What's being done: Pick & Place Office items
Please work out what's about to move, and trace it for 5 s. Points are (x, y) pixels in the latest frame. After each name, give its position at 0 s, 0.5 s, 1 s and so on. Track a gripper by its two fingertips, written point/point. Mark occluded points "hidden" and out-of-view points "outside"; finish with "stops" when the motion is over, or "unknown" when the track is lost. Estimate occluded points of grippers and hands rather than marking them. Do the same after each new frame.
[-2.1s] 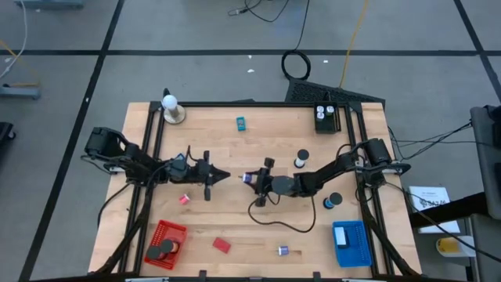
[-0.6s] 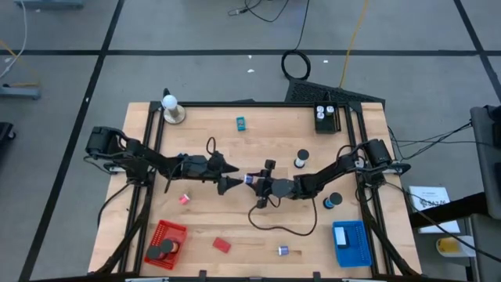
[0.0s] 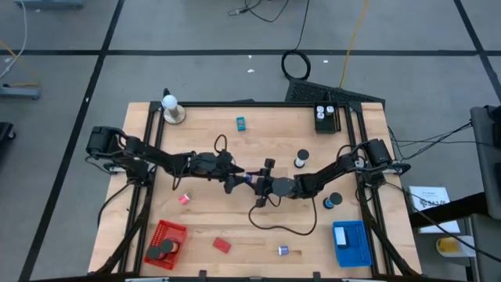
purple and white cylindrical capacitor: (247, 178) (247, 176) (247, 171) (240, 154) (238, 147) (241, 149) stops
robot's left gripper: (244, 171)/(248, 179) (246, 176)/(247, 181) (246, 171)/(248, 176) (236, 152)/(239, 157) (237, 144)/(239, 150) (239, 147)/(240, 153) (240, 149)/(241, 155) (240, 148)/(241, 156) (235, 152)/(235, 159) (227, 167)/(227, 167) (221, 163)/(221, 165)
robot's right gripper: (244, 180)/(246, 173) (244, 179)/(246, 173) (246, 180)/(250, 169) (251, 180)/(255, 169) (253, 176)/(254, 174) (254, 176)/(254, 176) (254, 176)/(254, 176) (254, 176)/(254, 176) (256, 177)/(256, 176) (255, 170)/(256, 168) (249, 157)/(255, 150)

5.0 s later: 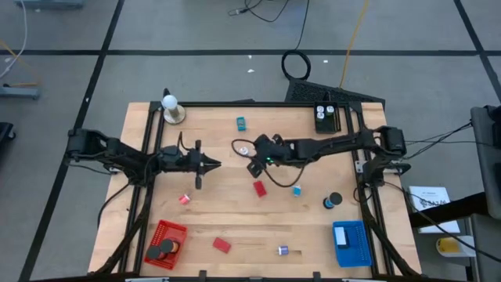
robot's right gripper: (249, 157)/(255, 150) (241, 153)/(250, 145) (239, 153)/(247, 145) (241, 150)/(246, 146) (266, 137)/(271, 133) (318, 115)/(324, 114) (326, 113)/(332, 113) (326, 114)/(333, 115) (326, 115)/(333, 116) (325, 111)/(334, 111) (333, 117)/(336, 116)

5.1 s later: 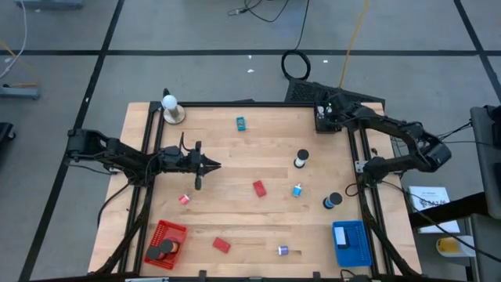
robot's right gripper: (333, 118)/(334, 118) (329, 117)/(329, 117) (333, 110)/(333, 109) (326, 119)/(333, 118) (325, 120)/(332, 120) (326, 119)/(332, 118) (311, 124)/(316, 121) (276, 129)/(280, 125) (275, 130)/(281, 122) (279, 134)/(285, 126) (279, 132)/(285, 124)

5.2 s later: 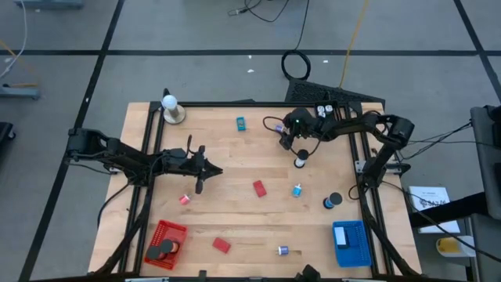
purple and white cylindrical capacitor: (279, 128) (279, 127) hidden (309, 137) (307, 138) (304, 138) (302, 138) (302, 138) hidden hidden hidden
robot's right gripper: (278, 132)/(284, 124) (279, 130)/(282, 125) (286, 129)/(289, 125) (309, 138)/(310, 132) (309, 140)/(311, 135) (303, 142)/(305, 135) (301, 138)/(304, 129) (299, 140)/(306, 131) (297, 140)/(303, 132) (299, 141)/(304, 134) (299, 133)/(303, 128)

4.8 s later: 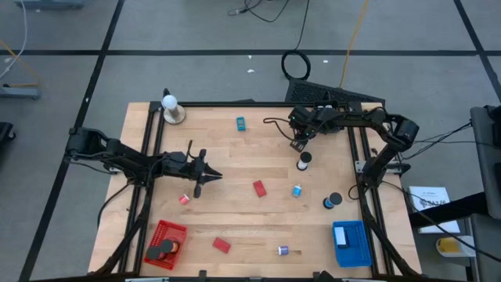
robot's left gripper: (222, 176)/(222, 178) (222, 176)/(222, 178) (223, 176)/(222, 178) (222, 176)/(222, 178) (222, 176)/(222, 178) (222, 176)/(222, 178) (222, 175)/(222, 178) (223, 173)/(222, 175) (225, 166)/(225, 166) (233, 166)/(233, 166) (238, 169)/(238, 175)
robot's right gripper: (298, 138)/(301, 133) (324, 116)/(330, 114) (329, 115)/(335, 113) (327, 117)/(333, 116) (326, 116)/(334, 115) (330, 105)/(339, 103) (313, 109)/(314, 108) (292, 123)/(292, 123) (297, 130)/(297, 130) (301, 129)/(301, 128) (299, 135)/(299, 135)

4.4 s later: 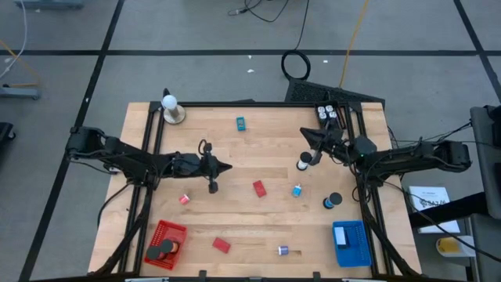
red rectangular block: (259, 188) (259, 188) (259, 188) (260, 189) (262, 193) (264, 200) (266, 207) (267, 211) stops
robot's left gripper: (232, 166)/(232, 166) (236, 167)/(237, 172) (255, 175)/(252, 189) (264, 180)/(257, 193) (259, 187)/(254, 197) (261, 196)/(258, 203) (268, 205)/(264, 215) (251, 205)/(248, 212) (231, 192)/(231, 192) stops
robot's right gripper: (301, 128)/(301, 128) (299, 135)/(299, 135) (298, 136)/(299, 135) (298, 136)/(298, 136) (298, 136)/(298, 136) (294, 140)/(294, 139) (283, 164)/(283, 164) (277, 189)/(279, 185) (269, 205)/(272, 201) (261, 214)/(263, 208) (265, 209)/(266, 208)

